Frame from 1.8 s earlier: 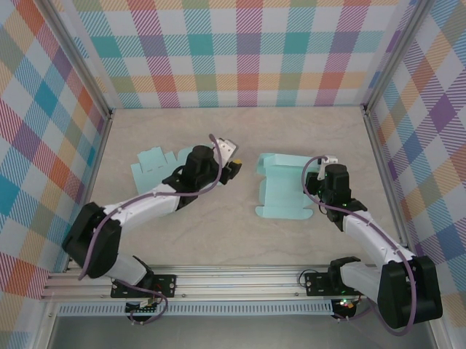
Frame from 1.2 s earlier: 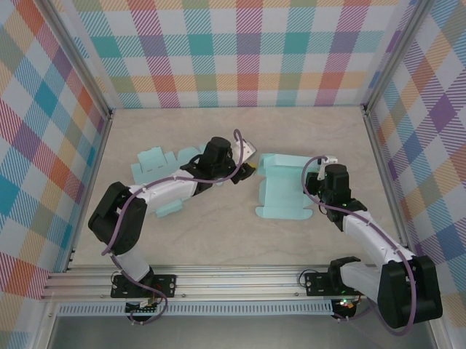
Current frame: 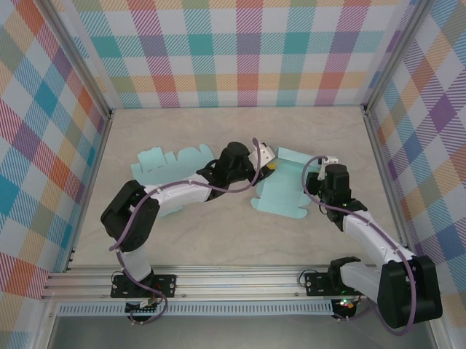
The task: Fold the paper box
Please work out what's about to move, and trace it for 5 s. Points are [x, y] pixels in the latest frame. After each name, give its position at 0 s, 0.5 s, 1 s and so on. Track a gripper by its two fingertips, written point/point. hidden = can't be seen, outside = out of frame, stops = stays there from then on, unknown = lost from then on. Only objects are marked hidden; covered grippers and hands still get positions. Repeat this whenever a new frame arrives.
light blue paper box: [288, 182] [288, 179] [285, 174] [282, 170] [277, 174] [273, 175] [269, 181] [266, 186] [264, 188] [263, 190] [261, 192]
robot's left gripper: [269, 158]/[274, 165] [273, 153]/[276, 158] [275, 147]/[276, 148] [270, 140]/[270, 141] [267, 146]/[268, 147] [266, 145]/[266, 146] [263, 148]/[269, 154] [253, 161]/[259, 166] [245, 160]/[251, 162] [238, 154]/[255, 159] [244, 163]/[249, 165]
robot's right gripper: [310, 174]/[311, 174] [310, 174]/[311, 174] [309, 174]/[310, 174] [305, 170]/[306, 170] [301, 175]/[302, 176] [296, 180]/[297, 180] [295, 181]/[296, 181] [295, 180]/[295, 181] [290, 181]/[291, 181] [290, 181]/[291, 181] [287, 185]/[288, 185]

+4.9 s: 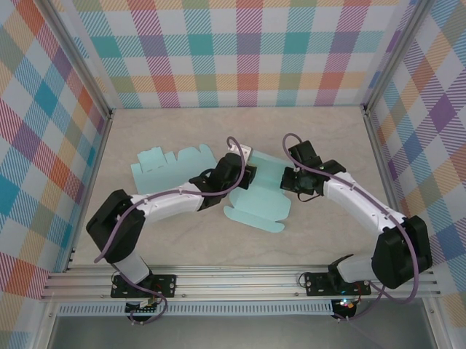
light blue paper box: [261, 191] [260, 197] [263, 207] [265, 208] [266, 200] [264, 197] [262, 191] [262, 192] [264, 195] stops
robot's left gripper: [241, 162]/[251, 167] [243, 169]/[244, 170] [243, 172]/[264, 179] [215, 167]/[238, 171] [218, 172]/[238, 175] [240, 170]/[247, 171] [244, 167]/[244, 167] [244, 167]/[245, 168] [222, 167]/[237, 169] [170, 158]/[194, 158] [172, 158]/[195, 157]
robot's right gripper: [288, 184]/[288, 184] [286, 188]/[287, 189] [287, 193]/[288, 193] [287, 194]/[290, 194] [285, 185]/[287, 185] [285, 185]/[287, 185] [280, 181]/[287, 182] [284, 182]/[286, 182] [285, 183]/[286, 183] [283, 195]/[285, 195] [276, 194]/[284, 190]

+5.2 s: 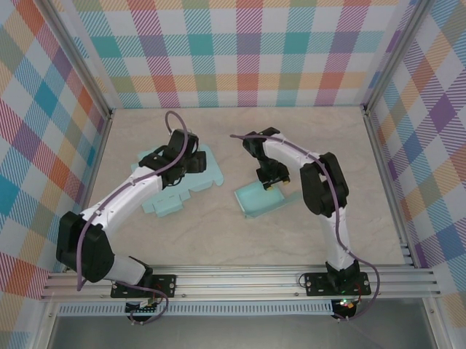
light blue paper box: [264, 198] [264, 198] [264, 198] [266, 194] [268, 191] [273, 177] [275, 174] [275, 173] [273, 171] [271, 169] [264, 169]
robot's left gripper: [176, 159]/[199, 158] [194, 165]/[210, 166] [215, 179]/[223, 181] [225, 183]/[231, 185] [231, 197]/[236, 198] [262, 204]/[267, 206] [235, 161]/[247, 166] [240, 173]/[249, 178] [244, 172]/[250, 176] [245, 175]/[246, 176] [239, 176]/[239, 177]
robot's right gripper: [273, 188]/[284, 184] [273, 166]/[302, 161] [306, 209]/[325, 213] [283, 216]/[294, 222] [283, 194]/[290, 201] [292, 162]/[299, 169] [314, 171]/[334, 185] [315, 181]/[336, 195] [313, 184]/[333, 198] [310, 187]/[330, 201] [308, 189]/[328, 203]

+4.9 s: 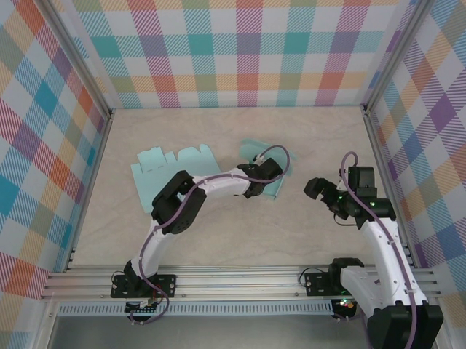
light blue paper box: [265, 168] [261, 172] [261, 173] [261, 173] [260, 173] [259, 174] [259, 172] [259, 167] [262, 160] [264, 157] [264, 164]
robot's left gripper: [240, 176]/[241, 176] [235, 178]/[242, 183] [234, 166]/[244, 171] [216, 152]/[227, 158] [228, 156]/[237, 161] [234, 155]/[240, 159] [241, 161]/[242, 161] [243, 150]/[243, 150] [244, 142]/[244, 142] [247, 146]/[247, 146] [246, 155]/[246, 155]
robot's right gripper: [308, 189]/[329, 203] [308, 190]/[328, 203] [303, 185]/[324, 196] [290, 170]/[307, 173] [279, 165]/[294, 165] [275, 166]/[288, 166] [278, 166]/[283, 166] [278, 156]/[281, 156] [277, 142]/[280, 143] [280, 151]/[282, 152] [279, 160]/[282, 161]

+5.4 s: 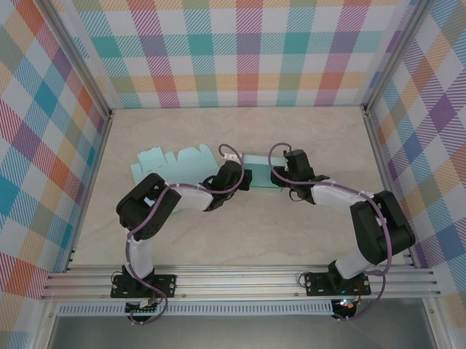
robot's left gripper: [243, 171]/[249, 172] [237, 175]/[252, 178] [233, 155]/[255, 159] [224, 144]/[246, 142] [234, 158]/[254, 154] [226, 160]/[245, 156] [214, 164]/[229, 171] [229, 159]/[242, 168] [239, 158]/[246, 163] [243, 157]/[244, 158] [246, 154]/[246, 155]
robot's right gripper: [274, 173]/[283, 174] [274, 171]/[296, 173] [284, 151]/[309, 156] [274, 142]/[297, 150] [269, 151]/[290, 161] [281, 147]/[299, 160] [293, 175]/[307, 180] [286, 171]/[300, 173] [280, 161]/[291, 161] [280, 162]/[285, 162] [281, 160]/[282, 160]

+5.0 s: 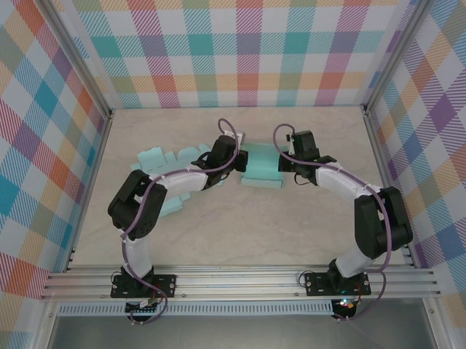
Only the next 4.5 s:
light blue paper box: [262, 165] [265, 153] [264, 154] [264, 159] [265, 165] [267, 170] [268, 171] [266, 171] [261, 178] [259, 181]
robot's left gripper: [246, 154]/[246, 154] [248, 141]/[249, 141] [248, 143]/[248, 143] [247, 150]/[247, 150] [246, 160]/[246, 160] [248, 166]/[248, 166] [247, 167]/[248, 167] [243, 171]/[249, 173] [231, 187]/[247, 193] [222, 200]/[240, 207]
robot's right gripper: [281, 160]/[282, 160] [282, 147]/[283, 147] [281, 148]/[282, 148] [280, 156]/[281, 156] [274, 169]/[281, 169] [273, 172]/[293, 173] [283, 151]/[307, 158] [273, 166]/[294, 174] [271, 168]/[291, 176] [270, 170]/[288, 177]

